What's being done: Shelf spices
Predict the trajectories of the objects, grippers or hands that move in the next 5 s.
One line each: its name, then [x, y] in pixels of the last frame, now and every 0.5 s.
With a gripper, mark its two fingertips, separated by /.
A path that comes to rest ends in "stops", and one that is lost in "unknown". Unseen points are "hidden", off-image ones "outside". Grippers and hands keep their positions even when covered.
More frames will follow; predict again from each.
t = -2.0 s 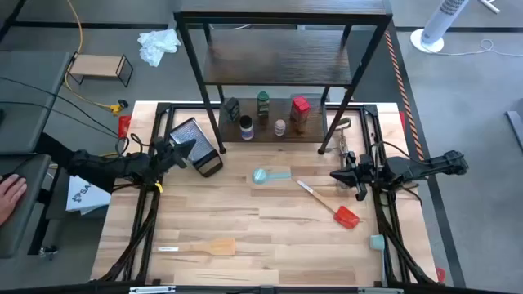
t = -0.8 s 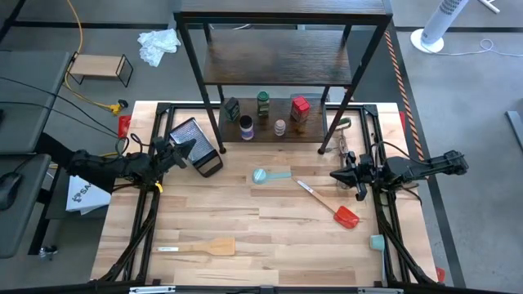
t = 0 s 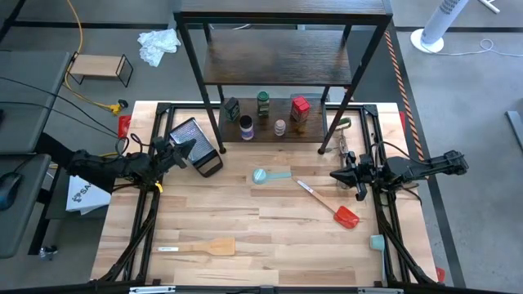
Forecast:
robot's left gripper: [195, 140]/[195, 140] [195, 140]/[195, 140] [195, 140]/[195, 140] [195, 140]/[195, 140] [193, 137]/[193, 137] [189, 131]/[189, 131] [205, 113]/[205, 113] [208, 75]/[208, 75] [214, 84]/[214, 84] stops
robot's right gripper: [329, 174]/[329, 174] [329, 174]/[329, 174] [354, 129]/[354, 129] [392, 98]/[392, 98] [383, 96]/[383, 96] [385, 95]/[385, 95] [382, 117]/[382, 117] [364, 124]/[364, 124] [369, 110]/[369, 110] [359, 89]/[359, 89] [351, 75]/[351, 75]

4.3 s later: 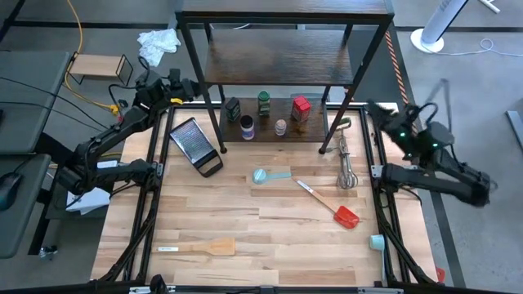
dark wooden shelf unit: [279, 64] [279, 65] [278, 65] [278, 66] [276, 73] [274, 80] [272, 85] [270, 89] [268, 92] stops
dark green spice tin: [232, 109] [232, 109] [232, 109] [231, 109] [229, 120] [227, 131] [225, 140] [223, 146] [222, 150] stops
green-lidded spice jar: [264, 104] [264, 104] [263, 105] [263, 105] [261, 116] [259, 126] [258, 135] [257, 141] [256, 146] stops
purple jar with black lid: [247, 127] [246, 128] [246, 128] [245, 128] [244, 140] [242, 151] [240, 160] [238, 165] [237, 170] stops
small white spice shaker: [280, 127] [280, 128] [279, 129] [279, 130] [278, 140] [277, 151] [276, 159] [275, 165] [273, 169] stops
red-lidded spice container: [301, 109] [300, 109] [300, 110] [300, 111] [299, 121] [298, 131] [297, 140] [297, 146] [296, 151] stops
robot's left gripper: [212, 83]/[212, 83] [208, 81]/[208, 81] [220, 81]/[220, 81] [218, 101]/[218, 101] [214, 121]/[214, 121] [206, 133]/[206, 133] [200, 142]/[200, 142] [197, 151]/[197, 151] [188, 142]/[188, 142] [146, 150]/[146, 150] [137, 172]/[137, 172]
robot's right gripper: [367, 98]/[367, 98] [367, 64]/[367, 64] [332, 87]/[332, 87] [325, 102]/[325, 102] [327, 112]/[327, 112] [333, 130]/[333, 130] [331, 139]/[331, 139] [326, 150]/[326, 150] [337, 132]/[337, 132] [356, 114]/[356, 114] [349, 142]/[349, 142]

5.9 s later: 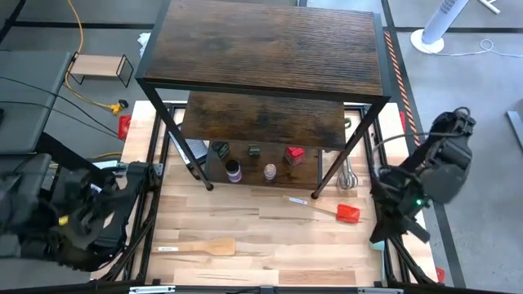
robot's left gripper: [139, 184]/[139, 184] [144, 119]/[144, 119] [118, 49]/[118, 49] outside outside [113, 69]/[113, 69] [179, 224]/[179, 224] [193, 267]/[193, 267] [218, 243]/[218, 243] [208, 206]/[208, 206] [210, 214]/[210, 214]
robot's right gripper: [370, 243]/[370, 243] [346, 224]/[346, 224] [342, 215]/[342, 215] [343, 213]/[343, 213] [344, 213]/[344, 213] [344, 213]/[344, 213] [344, 215]/[344, 215] [349, 228]/[349, 228] [344, 223]/[344, 223] [333, 216]/[333, 216] [299, 221]/[299, 221]

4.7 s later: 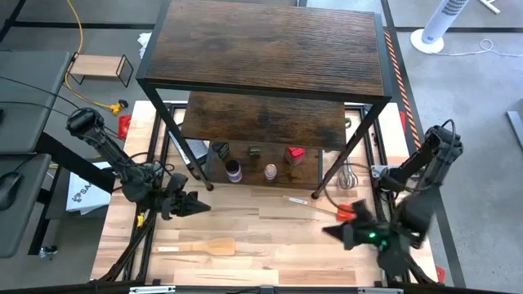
dark wooden shelf unit: [263, 95] [264, 91] [264, 88] [267, 80] [269, 77] [269, 77] [269, 77] [269, 77] [273, 76] [277, 76] [281, 75]
dark green spice tin: [220, 151] [220, 150] [220, 148] [221, 145] [222, 144] [222, 144] [222, 144] [222, 144] [225, 144] [228, 145] [231, 145]
green-lidded spice jar: [254, 148] [254, 145] [254, 143] [255, 136] [255, 133] [255, 133] [255, 133] [255, 133] [257, 133] [260, 133] [262, 132]
purple jar with black lid: [233, 171] [234, 169] [236, 168] [242, 163] [245, 160] [245, 160] [245, 160] [245, 160] [249, 160] [252, 160] [256, 160]
small white spice shaker: [270, 172] [270, 169] [271, 166] [276, 156] [278, 152] [278, 152] [278, 152] [278, 152] [281, 151] [284, 150] [287, 149]
red-lidded spice container: [294, 154] [294, 150] [293, 145] [293, 133] [293, 127] [293, 127] [293, 127] [293, 127] [296, 127] [298, 126] [300, 125]
robot's left gripper: [210, 210]/[210, 210] [213, 210]/[213, 210] [221, 196]/[221, 196] [224, 185]/[224, 185] [215, 205]/[215, 205] [191, 163]/[191, 163] [197, 150]/[199, 150] [206, 142]/[214, 143] [219, 141]/[227, 142] [227, 138]/[237, 142] [226, 140]/[238, 144]
robot's right gripper: [319, 230]/[319, 230] [300, 197]/[300, 197] [316, 170]/[316, 170] [318, 136]/[318, 136] [310, 143]/[310, 143] [310, 155]/[310, 155] stops

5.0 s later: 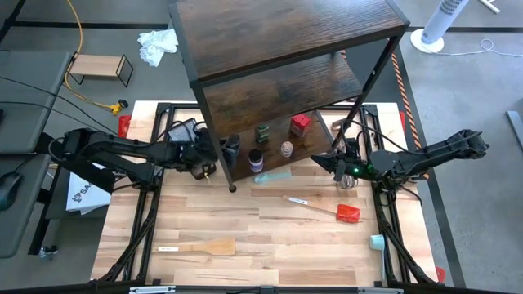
dark wooden shelf unit: [281, 75] [264, 85] [246, 96] [239, 100] [239, 100] [239, 100] [239, 100] [239, 100] [239, 100] [244, 93] [244, 89]
dark green spice tin: [231, 145] [212, 158] [192, 171] [187, 183] [180, 198] [174, 224] [188, 229] [192, 230] stops
green-lidded spice jar: [262, 132] [247, 148] [232, 163] [226, 169] [226, 169] [226, 169] [226, 169] [226, 169] [226, 169] [230, 166] [228, 159]
purple jar with black lid: [256, 160] [240, 174] [224, 189] [218, 194] [218, 194] [218, 194] [218, 194] [218, 194] [218, 194] [226, 192] [222, 185]
small white spice shaker: [287, 149] [270, 166] [254, 182] [248, 189] [248, 189] [248, 189] [248, 189] [248, 189] [248, 189] [254, 184] [251, 179]
red-lidded spice container: [300, 125] [286, 139] [273, 153] [267, 158] [267, 158] [267, 158] [267, 158] [267, 158] [267, 158] [270, 152] [270, 149]
metal grater with black handle: [192, 149] [185, 151] [178, 154] stops
robot's left gripper: [226, 140]/[238, 144] [226, 139]/[231, 141] [196, 162]/[199, 166] [195, 170]/[197, 174] [178, 190]/[177, 195] [176, 222]/[176, 228] [188, 224]/[190, 230] [187, 223]/[192, 235] [186, 215]/[191, 226] [185, 187]/[193, 195] [180, 146]/[185, 147]
robot's right gripper: [310, 156]/[310, 156] [310, 156]/[310, 156] [309, 160]/[309, 160] [310, 158]/[310, 158] [309, 158]/[309, 158] [309, 159]/[309, 159] [309, 159]/[309, 159] [309, 160]/[309, 160] [316, 154]/[316, 154] [321, 142]/[321, 142] [320, 143]/[320, 143]

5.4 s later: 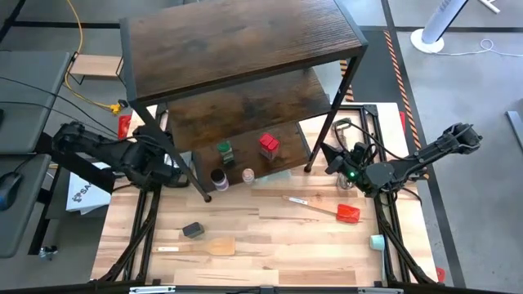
robot's left gripper: [176, 125]/[177, 125] [164, 110]/[164, 110] [170, 127]/[170, 127] [186, 134]/[186, 134] [171, 112]/[171, 112] [183, 133]/[183, 133] [185, 144]/[185, 144] [185, 152]/[185, 152] [184, 153]/[184, 153] [184, 151]/[184, 151] [184, 148]/[184, 148]
robot's right gripper: [320, 143]/[320, 143] [318, 145]/[318, 145] [312, 152]/[312, 152] [312, 152]/[312, 152] [311, 154]/[311, 154] [288, 197]/[288, 197] [244, 200]/[248, 194] [244, 184]/[255, 169] [240, 175]/[249, 161] [239, 177]/[248, 163] [245, 176]/[250, 168]

